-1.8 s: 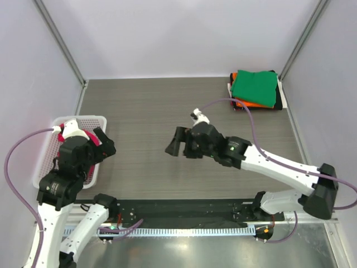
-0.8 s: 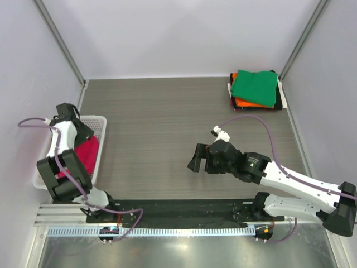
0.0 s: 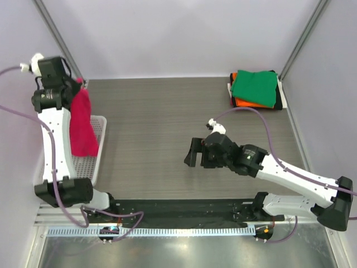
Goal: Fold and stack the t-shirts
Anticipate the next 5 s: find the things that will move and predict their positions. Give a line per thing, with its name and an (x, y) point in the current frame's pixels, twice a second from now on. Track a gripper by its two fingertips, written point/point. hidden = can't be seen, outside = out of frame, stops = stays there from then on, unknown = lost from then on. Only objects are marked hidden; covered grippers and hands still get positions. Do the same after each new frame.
red t-shirt: (80, 122) (153, 124) (188, 126) (188, 126) (188, 126) (188, 123) (184, 126) (174, 151) (173, 156) stops
robot's left gripper: (75, 88)/(75, 87) (162, 100)/(168, 99) (151, 146)/(171, 145) (150, 153)/(168, 150) (154, 149)/(170, 142) (172, 135)/(172, 135) (142, 93)/(142, 93) (143, 127)/(161, 122) (141, 147)/(155, 144) (148, 171)/(163, 165) (161, 156)/(161, 156)
robot's right gripper: (185, 160)/(204, 161) (220, 132)/(237, 137) (215, 143)/(236, 148) (207, 120)/(222, 126) (207, 119)/(217, 123) (210, 121)/(210, 121) (244, 85)/(244, 85) (228, 116)/(248, 122) (228, 145)/(247, 151) (224, 150)/(241, 157) (226, 151)/(243, 159)

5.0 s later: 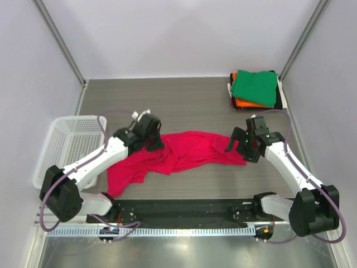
red t-shirt: (172, 155) (170, 148) (170, 145) (169, 141) (168, 137) (169, 137) (172, 138) (176, 137) (173, 135) stops
robot's left gripper: (163, 146)/(163, 146) (140, 95)/(148, 88) (134, 127)/(146, 119) (140, 143)/(151, 137) (137, 117)/(148, 111) (125, 142)/(139, 135) (121, 154)/(134, 147) stops
robot's right gripper: (226, 151)/(243, 159) (225, 147)/(242, 155) (225, 149)/(242, 156) (219, 136)/(234, 142) (211, 107)/(227, 111) (217, 144)/(229, 148) (219, 138)/(220, 139) (228, 118)/(228, 118) (215, 127)/(227, 130) (193, 114)/(205, 115) (194, 112)/(203, 111)

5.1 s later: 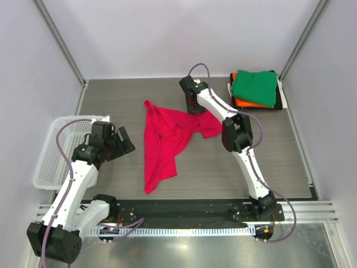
red t-shirt: (173, 135) (174, 134) (177, 135) (180, 139) (181, 140) (181, 140) (181, 140) (183, 140) (191, 140) stops
robot's left gripper: (120, 153)/(134, 147) (120, 153)/(134, 147) (120, 153)/(134, 147) (120, 153)/(134, 147) (120, 153)/(134, 148) (120, 153)/(134, 147) (119, 153)/(134, 147) (119, 153)/(134, 147) (120, 154)/(134, 148) (140, 173)/(155, 169) (152, 184)/(160, 181)
robot's right gripper: (194, 114)/(201, 112) (200, 111)/(200, 111) (203, 102)/(203, 102) (229, 135)/(229, 135) (223, 142)/(234, 148) (211, 143)/(222, 146) (221, 148)/(225, 148) (234, 131)/(234, 131) (250, 133)/(266, 140) (236, 151)/(249, 160) (234, 143)/(242, 150)

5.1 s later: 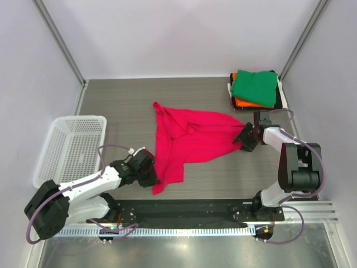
red t-shirt: (193, 140) (201, 135) (184, 149) (172, 161) (172, 163) (172, 163) (173, 162) (173, 163) (173, 163) (175, 160) (180, 150)
robot's left gripper: (156, 183)/(160, 181) (156, 144)/(156, 144) (132, 111)/(132, 111) (140, 126)/(140, 126) (135, 123)/(135, 123) (135, 126)/(135, 126) (135, 129)/(135, 129) (136, 131)/(136, 131) (135, 133)/(136, 133) (136, 133)/(136, 133) (133, 127)/(133, 127)
robot's right gripper: (234, 143)/(240, 148) (239, 138)/(239, 138) (243, 131)/(247, 135) (237, 133)/(246, 138) (237, 159)/(242, 163) (237, 150)/(246, 155) (236, 141)/(244, 146) (233, 154)/(239, 158) (232, 152)/(238, 155) (236, 149)/(237, 150) (241, 132)/(241, 132)

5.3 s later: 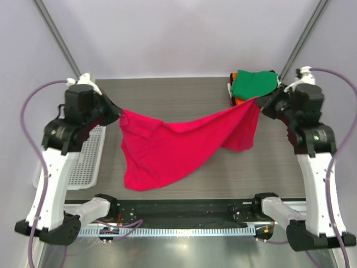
red t-shirt: (183, 143) (197, 147) (201, 154) (191, 150) (186, 149) (186, 149) (186, 149) (185, 147) (185, 147) (185, 147) (188, 142)
robot's left gripper: (122, 110)/(122, 110) (64, 104)/(64, 104) (84, 68)/(84, 68) (124, 120)/(140, 110) (128, 116)/(140, 108) (145, 109)/(155, 101) (150, 101)/(159, 93) (165, 79)/(169, 68) (147, 84)/(153, 71) (135, 140)/(148, 131) (139, 149)/(150, 140)
robot's right gripper: (258, 99)/(258, 99) (319, 115)/(319, 115) (318, 93)/(319, 93) (247, 112)/(266, 122) (218, 135)/(235, 142) (214, 134)/(230, 140) (214, 135)/(231, 140) (214, 137)/(231, 142) (215, 139)/(233, 144) (227, 142)/(245, 149) (227, 130)/(244, 135)

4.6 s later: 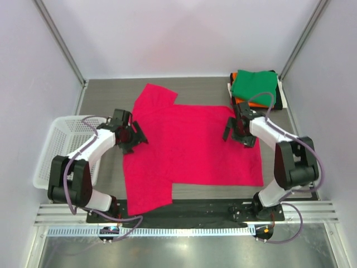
red t-shirt: (185, 147) (188, 140) (187, 136) (186, 136) (186, 136) (186, 137) (186, 137) (186, 137) (188, 135) (190, 130) (189, 124)
robot's left gripper: (134, 151)/(147, 142) (141, 145)/(152, 136) (136, 141)/(150, 132) (130, 192)/(147, 184) (132, 198)/(141, 193) (133, 197)/(135, 196) (135, 196)/(135, 196) (135, 196)/(135, 196) (139, 173)/(140, 173) (139, 151)/(139, 151) (140, 117)/(141, 117)
robot's right gripper: (226, 141)/(244, 147) (226, 124)/(243, 129) (231, 113)/(250, 119) (241, 147)/(257, 160) (244, 150)/(259, 164) (253, 155)/(265, 172) (257, 158)/(266, 176) (257, 164)/(258, 165) (262, 158)/(262, 158) (263, 154)/(263, 154) (260, 138)/(260, 138)

